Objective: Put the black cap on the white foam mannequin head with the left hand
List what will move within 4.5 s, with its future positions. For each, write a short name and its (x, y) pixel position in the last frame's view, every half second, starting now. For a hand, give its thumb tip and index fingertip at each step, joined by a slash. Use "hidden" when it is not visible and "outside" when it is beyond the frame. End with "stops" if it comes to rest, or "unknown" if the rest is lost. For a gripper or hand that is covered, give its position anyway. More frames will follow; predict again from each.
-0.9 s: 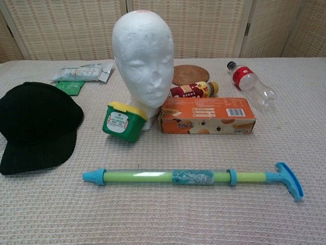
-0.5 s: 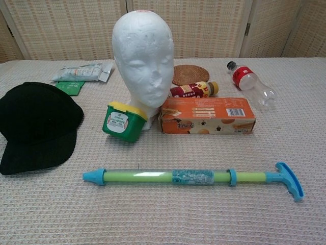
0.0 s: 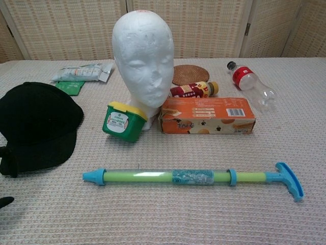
black baseball cap: (38, 127) (38, 127) (37, 125) (36, 112) (36, 64) (48, 13) (107, 7) (132, 25) (138, 37) (139, 38)
left robot hand: (13, 199)/(14, 175) (43, 190)/(49, 166) (36, 171)/(43, 152) (23, 144)/(29, 128) outside outside (94, 9)/(105, 2) (103, 49)/(118, 28) (99, 75)/(123, 5) outside

